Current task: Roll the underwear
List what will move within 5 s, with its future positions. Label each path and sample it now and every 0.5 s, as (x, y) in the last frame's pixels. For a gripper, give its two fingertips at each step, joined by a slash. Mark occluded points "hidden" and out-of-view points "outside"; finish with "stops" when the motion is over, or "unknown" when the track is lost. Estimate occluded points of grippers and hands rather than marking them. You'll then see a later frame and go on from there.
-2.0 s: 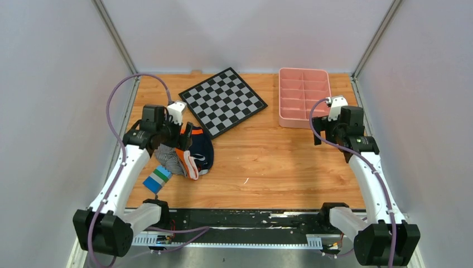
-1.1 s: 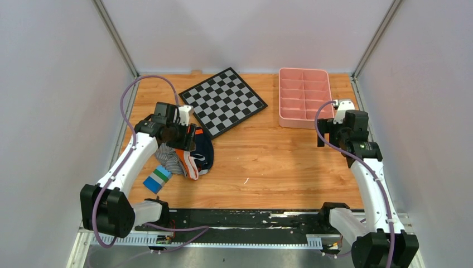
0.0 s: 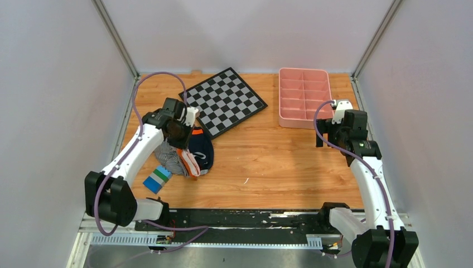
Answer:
orange underwear with white trim: (189, 162) (212, 148) (231, 155) (251, 162) (259, 165) (259, 165) (260, 164) (260, 161) (273, 155) stops
robot's left gripper: (187, 148)/(187, 148) (211, 130)/(211, 130) (259, 174)/(259, 174) (252, 137)/(257, 143) (229, 145)/(237, 148) (216, 140)/(225, 143) (201, 132)/(212, 135) (207, 133)/(215, 135) (245, 148)/(251, 152) (261, 144)/(266, 143) (263, 141)/(267, 141)
robot's right gripper: (317, 138)/(341, 136) (319, 136)/(343, 133) (322, 131)/(346, 125) (311, 149)/(328, 139) (274, 153)/(282, 147) (245, 148)/(257, 139) (249, 150)/(254, 147) (268, 138)/(268, 138) (281, 142)/(281, 141) (288, 140)/(288, 140) (287, 140)/(288, 139)

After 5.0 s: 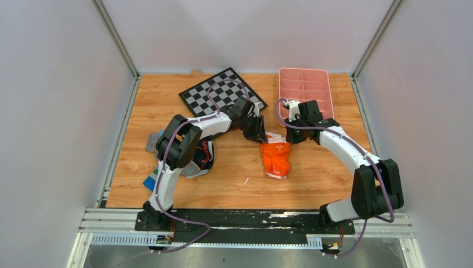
orange underwear with white trim: (276, 156) (276, 156) (277, 156) (277, 155) (275, 140) (274, 144) (270, 160) (271, 163) stops
robot's left gripper: (263, 141)/(267, 141) (263, 141)/(268, 140) (266, 142)/(271, 141) (267, 141)/(267, 141) (247, 120)/(247, 120) (230, 136)/(230, 136) (224, 152)/(224, 152) (242, 129)/(242, 129) (227, 127)/(237, 132) (227, 152)/(234, 153) (233, 157)/(239, 157)
robot's right gripper: (287, 140)/(288, 139) (287, 140)/(288, 139) (287, 140)/(288, 139) (288, 139)/(289, 139) (299, 117)/(299, 117) (307, 125)/(308, 125) (300, 147)/(300, 147) (310, 159)/(311, 160) (316, 136)/(330, 141) (311, 135)/(322, 137) (307, 134)/(318, 133)

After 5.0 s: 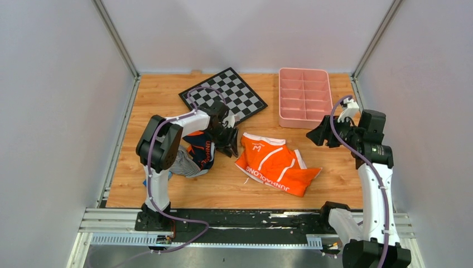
orange underwear with white trim: (275, 164) (273, 161) (272, 157) (270, 155) (268, 153) (267, 151) (267, 151) (267, 151) (267, 151) (267, 151) (259, 142)
robot's left gripper: (232, 156)/(238, 156) (238, 163)/(238, 163) (234, 132)/(234, 132) (239, 114)/(241, 117) (194, 108)/(207, 115) (172, 123)/(188, 127) (172, 128)/(188, 130) (174, 127)/(190, 129) (174, 129)/(189, 131) (172, 130)/(188, 131) (192, 131)/(204, 135)
robot's right gripper: (307, 134)/(318, 133) (307, 134)/(318, 133) (307, 134)/(318, 132) (306, 136)/(316, 132) (277, 126)/(281, 115) (248, 118)/(248, 110) (239, 121)/(238, 115) (242, 124)/(240, 117) (241, 122)/(241, 119) (240, 122)/(240, 121) (248, 101)/(248, 101)

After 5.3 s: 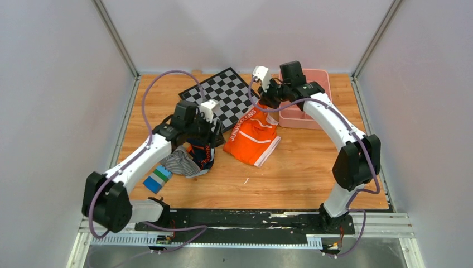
orange underwear with white trim: (253, 137) (254, 137) (254, 137) (255, 137) (255, 135) (253, 129) (255, 137) (258, 159) (260, 161) (259, 155) (259, 155)
robot's left gripper: (213, 135)/(224, 141) (220, 147)/(232, 146) (223, 148)/(232, 141) (223, 151)/(228, 146) (228, 148)/(228, 148) (222, 122)/(222, 122) (215, 126)/(215, 126) (219, 155)/(219, 155) (230, 140)/(230, 140) (229, 130)/(229, 130) (219, 133)/(227, 134)
robot's right gripper: (260, 102)/(260, 102) (271, 102)/(272, 101) (268, 102)/(269, 102) (267, 101)/(267, 101) (266, 102)/(266, 101) (275, 93)/(276, 93) (284, 119)/(284, 118) (285, 149)/(285, 148) (292, 138)/(293, 138) (297, 134)/(298, 135) (293, 132)/(299, 133)

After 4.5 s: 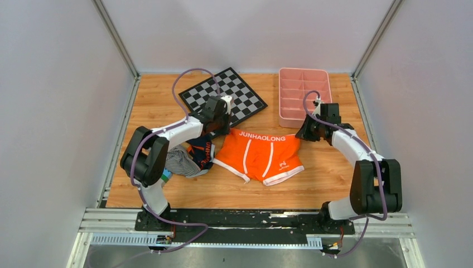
robot's left gripper: (230, 131)/(230, 131) (221, 133)/(228, 134) (226, 147)/(230, 148) (228, 154)/(232, 155) (230, 161)/(235, 164) (229, 161)/(233, 163) (224, 164)/(232, 168) (218, 130)/(224, 132) (223, 140)/(229, 142) (227, 141)/(227, 141) (221, 140)/(226, 140)
robot's right gripper: (297, 136)/(297, 136) (293, 132)/(300, 133) (289, 153)/(291, 154) (297, 156)/(298, 157) (304, 153)/(305, 153) (304, 155)/(304, 155) (307, 164)/(308, 164) (304, 149)/(305, 150) (302, 147)/(303, 147) (298, 145)/(299, 145) (283, 136)/(284, 135)

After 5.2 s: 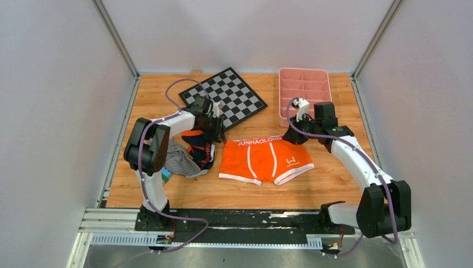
orange underwear with white trim: (266, 158) (266, 158) (266, 158) (265, 158) (265, 158) (264, 158) (261, 158) (256, 160) (254, 158) (256, 157) (260, 155)
robot's left gripper: (221, 141)/(226, 141) (227, 142)/(228, 142) (227, 142)/(227, 142) (223, 143)/(223, 143) (223, 143)/(223, 143) (222, 143)/(222, 143) (222, 143)/(222, 143) (218, 136)/(218, 136) (221, 120)/(221, 120) (241, 120)/(241, 120) (256, 120)/(256, 120)
robot's right gripper: (283, 138)/(284, 137) (283, 138)/(284, 137) (248, 147)/(249, 144) (223, 178)/(222, 176) (219, 178)/(219, 176) (219, 181)/(219, 176) (216, 177)/(216, 177) (208, 173)/(208, 172) (213, 158)/(213, 158) (232, 155)/(232, 155) (252, 156)/(252, 155)

